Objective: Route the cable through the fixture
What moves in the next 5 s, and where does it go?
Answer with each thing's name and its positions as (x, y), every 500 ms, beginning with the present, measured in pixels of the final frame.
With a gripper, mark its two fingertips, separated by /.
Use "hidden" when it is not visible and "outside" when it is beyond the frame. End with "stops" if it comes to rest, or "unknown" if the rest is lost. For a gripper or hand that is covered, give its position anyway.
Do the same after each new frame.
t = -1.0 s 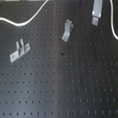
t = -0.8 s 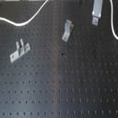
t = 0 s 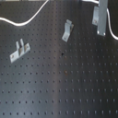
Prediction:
white cable: (61, 14) (60, 13) (59, 11) (59, 12) (59, 13) (60, 15) (60, 14) (60, 14) (60, 13) (60, 13) (59, 12)
robot gripper: (103, 7)/(104, 6) (100, 4)/(101, 3) outside outside (85, 11)/(86, 9) (87, 17)/(87, 15) (93, 10)/(93, 9) (100, 5)/(100, 4) (100, 4)/(101, 3) (97, 5)/(97, 4) (95, 3)/(95, 2)

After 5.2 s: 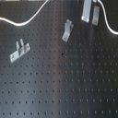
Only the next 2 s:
robot gripper: (95, 2)/(95, 0) (93, 3)/(93, 2) (91, 5)/(92, 3) (90, 7)/(91, 5) (89, 10)/(90, 8)

